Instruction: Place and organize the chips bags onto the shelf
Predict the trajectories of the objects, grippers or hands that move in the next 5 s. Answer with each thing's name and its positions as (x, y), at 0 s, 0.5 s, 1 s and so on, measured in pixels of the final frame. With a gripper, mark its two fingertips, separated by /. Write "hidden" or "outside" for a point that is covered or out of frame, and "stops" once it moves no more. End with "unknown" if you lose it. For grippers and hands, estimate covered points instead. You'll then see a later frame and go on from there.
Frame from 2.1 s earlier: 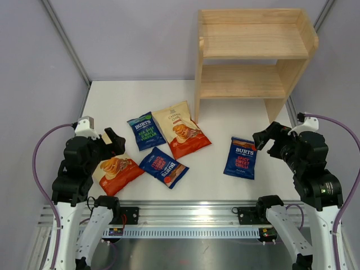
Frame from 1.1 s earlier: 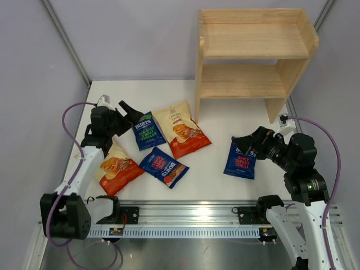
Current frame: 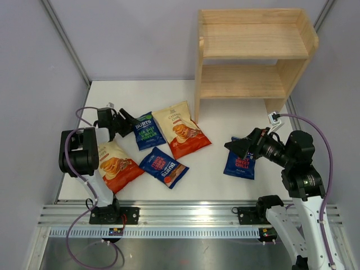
blue sea salt and vinegar chips bag: (146, 131) (145, 127) (140, 120) (150, 114) (161, 111) (170, 118) (190, 111) (233, 70) (275, 36) (283, 39) (289, 37)
robot's left gripper: (133, 129)/(140, 122) (136, 127)/(136, 127) (130, 112)/(130, 112) (139, 104)/(139, 104) (144, 106)/(144, 106) (148, 111)/(148, 111) (129, 118)/(126, 107) (109, 133)/(119, 122) (110, 133)/(128, 129) (111, 138)/(131, 137) (115, 143)/(135, 141)
robot's right gripper: (226, 143)/(236, 142) (225, 143)/(235, 141) (210, 140)/(217, 142) (178, 144)/(185, 144) (166, 138)/(170, 134) (170, 129)/(171, 128) (187, 116)/(187, 115) (230, 68)/(231, 68) (274, 34)/(275, 35) (282, 41)/(282, 42) (289, 44)/(289, 48)

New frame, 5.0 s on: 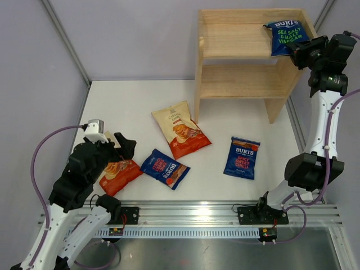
robot's left gripper: (115, 142)/(135, 141) (117, 144)/(137, 142) (117, 144)/(137, 143) (116, 145)/(136, 143) (116, 145)/(136, 143) (117, 148)/(137, 145) (124, 162)/(141, 153) (133, 176)/(146, 163) (147, 178)/(158, 164) (153, 171)/(157, 165) (151, 164)/(151, 164)
robot's right gripper: (288, 44)/(288, 48) (291, 42)/(291, 46) (292, 37)/(292, 44) (296, 35)/(296, 49) (294, 46)/(295, 53) (290, 43)/(293, 66) (277, 78)/(287, 95) (256, 104)/(263, 117) (246, 116)/(248, 129) (247, 114)/(248, 125) (230, 123)/(233, 134)

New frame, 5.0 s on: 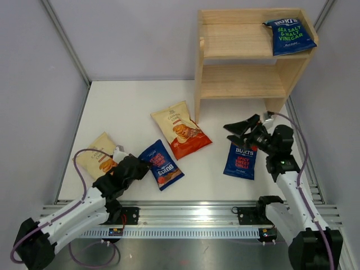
blue spicy sweet chilli chips bag: (161, 165) (156, 159) (159, 142) (167, 126) (177, 124) (183, 124) (183, 122) (184, 124) (191, 117) (223, 74) (260, 21)
robot's left gripper: (151, 163)/(151, 163) (147, 156)/(147, 156) (150, 139)/(150, 139) (157, 123)/(157, 123) (166, 122)/(166, 122) (174, 124)/(174, 124) (168, 126)/(168, 126) (171, 126)/(171, 126) (160, 129)/(163, 120) (119, 130)/(136, 124) (102, 141)/(122, 139)
robot's right gripper: (225, 126)/(228, 136) (195, 142)/(200, 149) (187, 151)/(190, 155) (177, 156)/(178, 156) (177, 149)/(178, 147) (180, 144)/(180, 142) (195, 139)/(195, 135) (193, 133)/(195, 130) (196, 128)/(198, 127) (238, 73)/(240, 75) (265, 26)/(267, 31)

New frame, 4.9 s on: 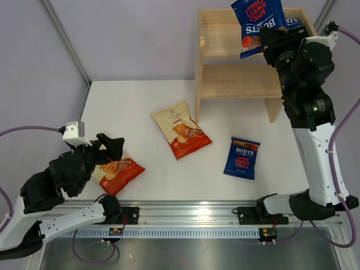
blue spicy sweet chilli chips bag: (260, 21) (261, 20) (253, 30) (254, 32) stops
robot's left gripper: (102, 140)/(123, 138) (108, 145)/(130, 145) (111, 146)/(132, 146) (111, 146)/(132, 146) (113, 146)/(133, 146) (113, 147)/(133, 147) (113, 147)/(132, 147) (115, 147)/(136, 148) (141, 144)/(162, 148) (181, 148)/(199, 155) (219, 148)/(235, 154)
robot's right gripper: (263, 29)/(265, 33) (263, 25)/(264, 29) (255, 34)/(257, 40) (256, 36)/(260, 48) (265, 42)/(266, 47) (265, 43)/(266, 48) (266, 36)/(269, 53) (270, 38)/(276, 62) (265, 81)/(281, 95) (251, 138)/(266, 150) (254, 149)/(266, 161)

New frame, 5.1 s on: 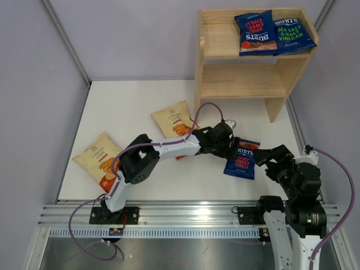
blue spicy sweet chilli chips bag: (242, 158) (242, 158) (235, 159) (214, 154) (197, 139) (193, 135) (198, 137) (202, 137) (207, 127) (223, 84) (235, 37)
robot's left gripper: (220, 153)/(236, 157) (226, 159)/(235, 161) (222, 164)/(223, 164) (210, 152)/(210, 152) (193, 139)/(194, 139) (194, 137)/(194, 137) (202, 141)/(202, 141) (195, 147)/(201, 151) (168, 146)/(181, 151) (129, 140)/(151, 138) (111, 147)/(134, 148)
robot's right gripper: (254, 150)/(267, 161) (255, 151)/(267, 161) (255, 152)/(267, 162) (238, 154)/(247, 165) (230, 148)/(230, 159) (212, 141)/(211, 154) (206, 131)/(206, 140) (210, 132)/(210, 134) (211, 127)/(212, 128) (229, 82)/(230, 83) (240, 33)/(241, 34)

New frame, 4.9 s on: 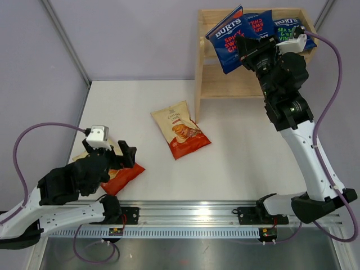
blue spicy sweet chilli chips bag: (233, 40) (235, 31) (230, 34) (225, 36) (223, 35) stops
robot's left gripper: (112, 146)/(135, 147) (111, 151)/(133, 153) (111, 151)/(134, 153) (110, 151)/(132, 153) (108, 151)/(130, 153) (108, 151)/(130, 153) (111, 151)/(134, 152) (138, 141)/(160, 141) (147, 134)/(163, 128) (161, 132)/(172, 125) (170, 126)/(173, 124)
robot's right gripper: (238, 38)/(239, 39) (232, 23)/(233, 25) (224, 22)/(229, 27) (220, 39)/(230, 47) (228, 42)/(231, 45) (222, 44)/(226, 48) (229, 40)/(242, 53) (228, 86)/(245, 91) (218, 129)/(229, 130) (215, 146)/(220, 145) (216, 148)/(220, 147)

